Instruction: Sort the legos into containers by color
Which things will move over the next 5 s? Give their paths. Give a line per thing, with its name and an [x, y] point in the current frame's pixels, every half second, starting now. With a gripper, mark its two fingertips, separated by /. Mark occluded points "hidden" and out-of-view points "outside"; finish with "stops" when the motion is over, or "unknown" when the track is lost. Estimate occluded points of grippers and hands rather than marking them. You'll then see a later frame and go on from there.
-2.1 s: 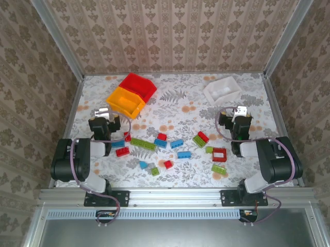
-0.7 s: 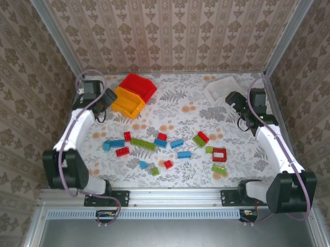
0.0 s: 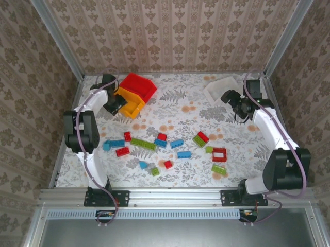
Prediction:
yellow bin: [126, 102] [131, 103] [140, 102] [145, 104] stops
red bin: [138, 87] [146, 91] [159, 96] [168, 102] [169, 104] stops
white bin: [222, 91] [222, 92] [222, 94] [204, 101] [196, 105] stops
red window-frame lego: [219, 155] [219, 155] [219, 155] [219, 155] [219, 155] [219, 155] [219, 155] [219, 154] [214, 142] [197, 113] [193, 104]
robot's left gripper: [118, 112]/[123, 106] [122, 111]/[124, 110] [128, 107]/[130, 106] [135, 107]/[136, 107] [136, 107]/[137, 107] [132, 108]/[140, 108] [157, 126]/[167, 127] [169, 139]/[178, 142] [172, 134]/[181, 136] [158, 113]/[169, 113] [158, 111]/[168, 111]
robot's right gripper: [225, 99]/[237, 110] [227, 91]/[237, 102] [227, 98]/[231, 102] [211, 102]/[213, 102] [203, 105]/[205, 105] [203, 101]/[212, 102] [222, 137]/[231, 140] [223, 153]/[228, 155] [226, 148]/[227, 148] [201, 105]/[202, 105] [200, 100]/[200, 100]

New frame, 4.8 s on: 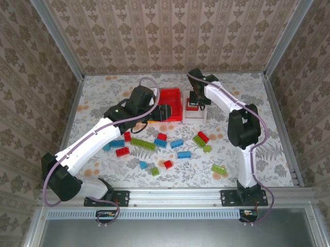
teal lego piece: [107, 146] [107, 146] [107, 146] [107, 146] [107, 146] [107, 145] [107, 142] [117, 125] [138, 108] [147, 109] [147, 114]
robot's left gripper: [158, 111]/[169, 111] [155, 111]/[165, 111] [110, 125]/[121, 118] [97, 153]/[106, 142] [104, 151]/[111, 139] [106, 152]/[110, 143] [105, 147]/[108, 140] [110, 128]/[115, 122] [138, 106]/[143, 103] [145, 111]/[152, 107] [143, 111]/[152, 106]
robot's right gripper: [199, 104]/[199, 104] [198, 101]/[202, 101] [186, 96]/[195, 96] [150, 134]/[158, 130] [148, 136]/[156, 132] [148, 136]/[156, 133] [148, 136]/[156, 133] [148, 132]/[156, 129] [160, 114]/[169, 113] [163, 112]/[172, 112] [175, 120]/[185, 120]

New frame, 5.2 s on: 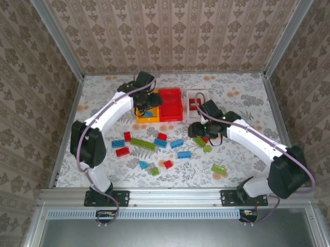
green lego brick: [219, 169] [219, 169] [219, 169] [220, 169] [221, 166] [219, 165] [213, 162] [201, 149] [187, 132] [173, 115] [167, 111]
robot's left gripper: [148, 108]/[159, 104] [167, 133]/[178, 135] [169, 132]/[180, 134] [168, 130]/[178, 132] [166, 128]/[177, 130] [167, 129]/[177, 130] [167, 131]/[178, 132] [161, 140]/[171, 141] [159, 140]/[169, 141] [138, 114]/[149, 110] [137, 117]/[148, 113]
robot's right gripper: [191, 133]/[203, 134] [205, 152]/[219, 153] [211, 172]/[231, 169] [215, 171]/[233, 170] [216, 165]/[228, 168] [212, 163]/[223, 168] [204, 156]/[215, 162] [208, 160]/[216, 163] [207, 158]/[212, 159] [171, 112]/[176, 112] [164, 107]/[171, 107]

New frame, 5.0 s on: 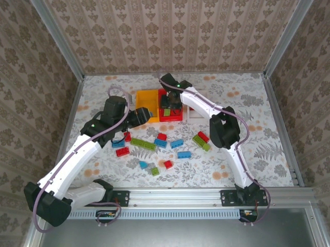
blue lego brick: [118, 144] [118, 144] [118, 144] [122, 139] [138, 115] [149, 102] [151, 107] [153, 111] hidden hidden hidden
robot's left gripper: [136, 118]/[147, 114] [111, 140]/[120, 129] [111, 150]/[116, 137] [115, 146]/[116, 142] [121, 113]/[124, 109] [147, 102]/[152, 100] [148, 107]/[152, 106] [145, 109]/[155, 106] [155, 111]/[166, 109] [156, 117]/[167, 115] [160, 116]/[171, 114]
robot's right gripper: [163, 107]/[172, 107] [157, 112]/[170, 110] [147, 133]/[158, 126] [146, 133]/[156, 126] [156, 124]/[168, 119] [169, 111]/[182, 109] [149, 117]/[162, 109] [179, 115]/[194, 110] [194, 133]/[206, 132] [197, 132]/[208, 132] [199, 135]/[208, 135]

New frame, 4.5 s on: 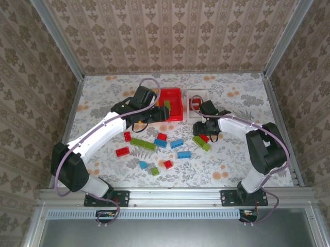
red lego brick: [203, 137] [205, 134] [206, 131] [203, 110] [204, 105] [202, 112] hidden [200, 113] [200, 113] hidden hidden
green lego brick: [137, 142] [137, 142] [137, 142] [137, 142] [137, 142] [137, 142] [137, 142] [137, 142] [137, 142] [145, 127] [157, 119]
red lego brick: [122, 152] [122, 152] [122, 152] [122, 152] [122, 152] [122, 152] [122, 152] [122, 152] [117, 151] [108, 154] [106, 155]
robot's left gripper: [156, 117]/[167, 115] [160, 116]/[170, 114] [165, 117]/[175, 116] [166, 109]/[177, 109] [173, 100]/[184, 100] [164, 114]/[175, 114] [127, 142]/[138, 136] [129, 148]/[136, 138] [135, 148]/[140, 138] [140, 140]/[143, 136] [171, 100]/[176, 99]
robot's right gripper: [197, 132]/[208, 132] [198, 135]/[208, 135] [204, 135]/[207, 135] [201, 105]/[204, 105] [200, 98]/[205, 98] [194, 94]/[203, 93] [173, 129]/[184, 123] [160, 142]/[170, 132] [158, 142]/[168, 131] [159, 139]/[170, 129] [179, 109]/[193, 107]

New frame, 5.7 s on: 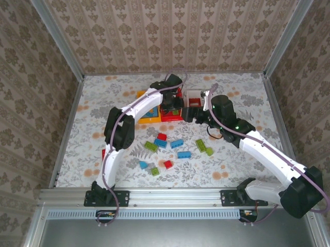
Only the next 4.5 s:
small red lego: hidden hidden [127, 136] hidden hidden hidden hidden hidden hidden [193, 113]
robot's left gripper: [171, 110]/[180, 109] [160, 105]/[171, 103] [113, 129]/[126, 123] [98, 143]/[111, 136] [94, 144]/[108, 139] [112, 134]/[126, 130] [154, 118]/[167, 118] [163, 118]/[175, 119] [142, 140]/[155, 138] [137, 168]/[151, 163]
robot's right gripper: [183, 110]/[196, 109] [173, 123]/[186, 118] [136, 145]/[148, 135] [124, 143]/[137, 137] [126, 140]/[132, 137] [145, 134]/[150, 131] [191, 107]/[197, 107] [190, 112]/[200, 113] [183, 113]/[195, 111] [167, 151]/[176, 140]

